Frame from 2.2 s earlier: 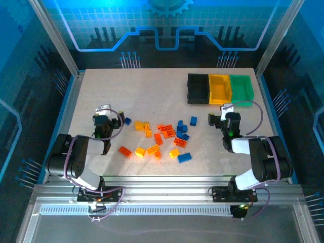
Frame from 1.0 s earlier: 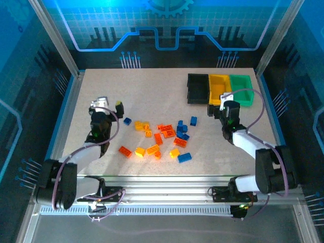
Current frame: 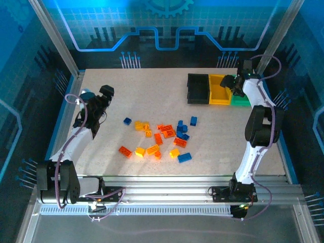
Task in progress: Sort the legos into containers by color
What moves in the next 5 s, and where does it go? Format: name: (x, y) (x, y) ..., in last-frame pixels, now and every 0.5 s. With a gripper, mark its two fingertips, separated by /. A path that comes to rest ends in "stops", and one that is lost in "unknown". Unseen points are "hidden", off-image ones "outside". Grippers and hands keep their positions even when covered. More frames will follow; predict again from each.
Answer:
black bin: (198, 89) (198, 89) (195, 83) (147, 98) (146, 101) (144, 104) stops
yellow bin: (220, 90) (220, 90) (216, 87) (169, 96) (168, 100) (167, 103) stops
green bin: (241, 90) (241, 90) (237, 92) (190, 94) (190, 98) (189, 102) stops
robot's left gripper: (104, 103)/(110, 89) (114, 105)/(122, 93) (119, 109)/(127, 97) (118, 111)/(126, 99) (117, 116)/(126, 104) (118, 117)/(126, 105) (118, 118)/(127, 104) (124, 117)/(135, 105) (124, 120)/(134, 108) (124, 121)/(135, 109) (124, 123)/(135, 110)
robot's right gripper: (224, 85)/(236, 91) (227, 89)/(234, 92) (223, 92)/(227, 93) (179, 98)/(182, 98) (175, 105)/(179, 105) (176, 107)/(179, 107) (173, 105)/(182, 105) (185, 118)/(200, 118) (191, 122)/(201, 124) (191, 124)/(198, 124) (193, 113)/(198, 113)

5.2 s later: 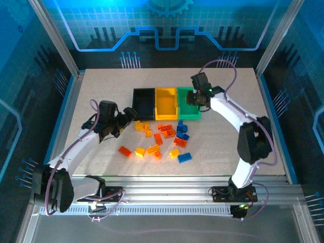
small yellow brick: (140, 152) (140, 152) (140, 152) hidden (140, 152) (140, 152) (140, 152) hidden hidden (147, 102) (148, 99)
robot's left gripper: (123, 128)/(134, 115) (121, 131)/(131, 119) (131, 142)/(145, 136) (131, 153)/(144, 152) (130, 150)/(143, 150) (134, 147)/(146, 147) (134, 150)/(143, 151) (133, 147)/(140, 148) (137, 102)/(144, 100) (139, 100)/(148, 97) (137, 99)/(152, 92)
robot's right gripper: (190, 99)/(195, 100) (185, 98)/(196, 99) (187, 107)/(198, 108) (187, 108)/(198, 110) (187, 107)/(198, 109) (188, 108)/(199, 110) (189, 109)/(199, 111) (190, 108)/(200, 110) (191, 108)/(201, 111) (193, 113)/(204, 116) (186, 119)/(198, 119)

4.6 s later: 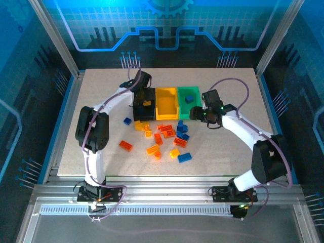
small orange brick: (157, 155) (157, 155) (157, 155) hidden hidden (169, 104) (164, 111) stops
long blue brick: (184, 157) (184, 157) (184, 157) (184, 157) (184, 157) (184, 157) (184, 157) (184, 157) (184, 157) (185, 139) (187, 121)
robot's left gripper: (139, 100)/(150, 96) (135, 100)/(150, 92) (120, 117)/(136, 108) (117, 120)/(133, 111) (117, 125)/(133, 116) (118, 132)/(133, 122) (119, 132)/(133, 123) (118, 135)/(132, 125) stops
robot's right gripper: (193, 115)/(204, 117) (177, 126)/(189, 125) (155, 157)/(163, 150) (155, 155)/(159, 152) (166, 109)/(171, 108) (166, 101)/(173, 100) (167, 107)/(180, 105) (177, 158)/(193, 151) (177, 160)/(191, 154) (182, 153)/(192, 149) (188, 102)/(198, 102)

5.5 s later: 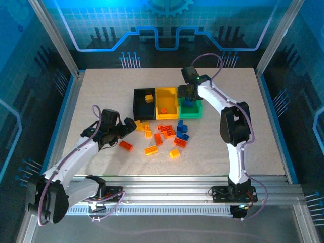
long red-orange brick: (126, 146) (126, 146) (126, 146) (126, 146) (124, 147) (127, 144) (130, 141) (130, 141) (130, 142) hidden (168, 104)
robot's left gripper: (118, 136)/(133, 126) (121, 137)/(135, 128) (122, 145)/(137, 137) (119, 154)/(133, 144) (120, 153)/(129, 146) (123, 146)/(129, 142) (145, 115)/(158, 111) (124, 143)/(137, 137) (127, 144)/(133, 142) (151, 111)/(156, 110) (164, 99)/(172, 98)
robot's right gripper: (182, 95)/(196, 96) (182, 105)/(197, 106) (182, 123)/(197, 122) (184, 122)/(198, 122) (187, 122)/(202, 122) (188, 122)/(202, 122) (189, 121)/(204, 122) (190, 122)/(204, 123) stops

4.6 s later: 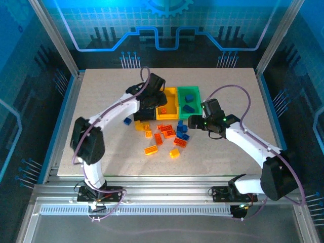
long yellow brick: (151, 150) (151, 150) (151, 150) (151, 150) (151, 150) (151, 152) hidden (147, 102) (148, 103) (150, 104) (151, 104)
robot's left gripper: (157, 103)/(162, 101) (165, 98)/(175, 96) (156, 105)/(172, 100) (145, 143)/(162, 145) (144, 144)/(158, 149) (148, 149)/(155, 152) (149, 125)/(154, 125) (141, 103)/(146, 101) (142, 100)/(157, 93) (144, 108)/(160, 101) (136, 125)/(151, 119)
robot's right gripper: (191, 122)/(206, 123) (192, 122)/(207, 124) (192, 122)/(207, 124) (191, 124)/(206, 125) (191, 124)/(206, 126) (191, 124)/(206, 126) (192, 124)/(206, 125) (192, 123)/(207, 125) (191, 126)/(206, 128) (185, 129)/(194, 130) (184, 129)/(190, 129)

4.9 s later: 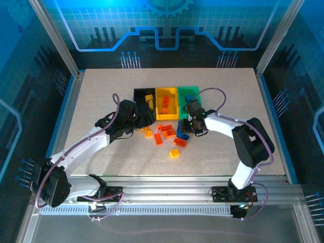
small blue brick: (181, 129) (186, 133) (191, 138) (194, 141) stops
robot's left gripper: (136, 125)/(152, 118) (134, 127)/(150, 120) (132, 133)/(147, 126) (131, 133)/(147, 126) (131, 133)/(147, 127) (132, 133)/(147, 126) (131, 133)/(147, 126) (131, 135)/(146, 127) stops
robot's right gripper: (183, 129)/(190, 129) (188, 128)/(192, 128) (191, 116)/(194, 116) (198, 140)/(204, 140) (199, 140)/(207, 140) (201, 139)/(207, 140) (199, 122)/(203, 122) (189, 103)/(195, 103) (192, 120)/(205, 121) (189, 143)/(202, 143) (194, 143)/(201, 143)

